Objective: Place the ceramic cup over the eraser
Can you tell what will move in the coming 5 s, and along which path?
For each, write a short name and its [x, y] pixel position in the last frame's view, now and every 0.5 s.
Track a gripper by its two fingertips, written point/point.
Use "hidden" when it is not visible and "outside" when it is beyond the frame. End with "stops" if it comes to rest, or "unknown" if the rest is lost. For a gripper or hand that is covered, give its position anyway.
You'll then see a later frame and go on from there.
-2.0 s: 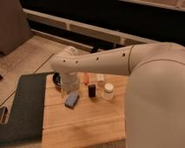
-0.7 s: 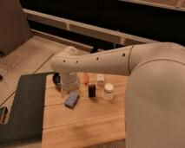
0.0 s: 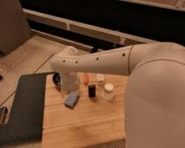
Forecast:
robot's right gripper: [64, 97]/[82, 95] [66, 87]/[84, 83] [66, 79]/[83, 74] [76, 80]/[93, 76] [99, 77]/[117, 77] [103, 78]/[121, 78] [103, 79]/[119, 80] [100, 85]/[115, 86] [102, 86]/[117, 87] [101, 88]/[115, 89] [108, 87]/[111, 87]

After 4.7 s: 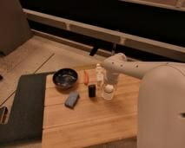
white ceramic cup: [108, 92] [108, 86] [108, 81] [106, 78] [100, 79] [93, 81] [91, 83] [93, 84] [94, 86] [95, 88] [96, 90]
robot's right gripper: [103, 88]/[113, 89] [110, 86]/[111, 86] [110, 77]/[111, 77] [105, 71]/[106, 71] [96, 73]/[97, 73] [91, 77]/[92, 77] [91, 79]/[93, 79] [93, 80]/[95, 80] [95, 83]/[97, 83] [97, 85]/[99, 85] [96, 84]/[97, 84]

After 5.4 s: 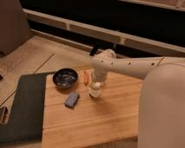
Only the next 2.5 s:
white ceramic cup: [95, 90] [92, 91] [93, 92] [94, 92] [94, 89] [93, 86]
robot's right gripper: [94, 85]/[95, 85] [92, 86]/[93, 86] [89, 87]/[97, 86] [87, 88]/[101, 86] stops

